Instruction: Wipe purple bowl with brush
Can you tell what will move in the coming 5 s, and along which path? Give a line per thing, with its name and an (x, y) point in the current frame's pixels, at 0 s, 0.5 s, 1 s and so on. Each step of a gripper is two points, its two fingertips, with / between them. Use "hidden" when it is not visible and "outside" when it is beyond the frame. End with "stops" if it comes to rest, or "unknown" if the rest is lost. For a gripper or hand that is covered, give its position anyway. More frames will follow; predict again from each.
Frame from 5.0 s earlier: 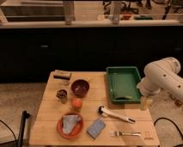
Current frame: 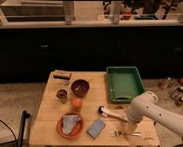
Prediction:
blue-grey sponge: (96, 128) (96, 128) (96, 128) (96, 128) (96, 128) (96, 129) (96, 130) (95, 130) (95, 131) (95, 132) (95, 133)
robot's right gripper: (130, 131)/(125, 111) (130, 132)/(125, 112) (130, 132)/(125, 112) (129, 130)/(123, 110) (127, 128)/(121, 108) (125, 126)/(118, 107) (121, 121)/(118, 113) (121, 117)/(120, 116) (121, 117)/(121, 115) (122, 114)/(122, 113) (120, 114)/(119, 109)

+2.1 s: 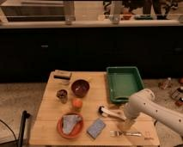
white dish brush with black bristles: (116, 114) (115, 114) (115, 114) (115, 114) (114, 114) (114, 114) (113, 114) (111, 111) (110, 107) (108, 104) (106, 101)
blue-grey sponge: (96, 128) (96, 129) (96, 130) (95, 131) (95, 131) stops
robot's right gripper: (127, 127)/(120, 107) (124, 126)/(118, 108) (121, 120)/(119, 114) (120, 117)/(120, 116) (121, 116)/(121, 115) (122, 114)/(122, 112) (119, 113)/(118, 108) (116, 109)/(116, 107) (113, 106)/(112, 104) (108, 104)/(107, 101) (106, 100)/(105, 98)

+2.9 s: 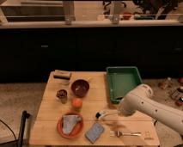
white dish brush with black bristles: (114, 114) (112, 111) (110, 108) (108, 105) (106, 102) (105, 98) (103, 95) (101, 92) (99, 89) (97, 86) (96, 82)
robot's right gripper: (120, 114)/(119, 109) (117, 110)/(117, 107) (114, 107)/(113, 104) (109, 104)/(109, 102) (106, 101)/(106, 98) (104, 97)/(104, 95) (103, 94)/(102, 91) (101, 91)/(100, 89) (100, 87)/(100, 85) (100, 84)/(99, 82) (99, 81)/(99, 79)

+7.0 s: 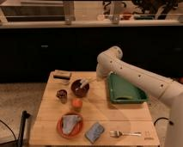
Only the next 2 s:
robot's right gripper: (98, 79)/(97, 77) (98, 79)/(98, 77) (98, 79)/(98, 78) (97, 81)/(96, 79) (96, 82)/(95, 80)

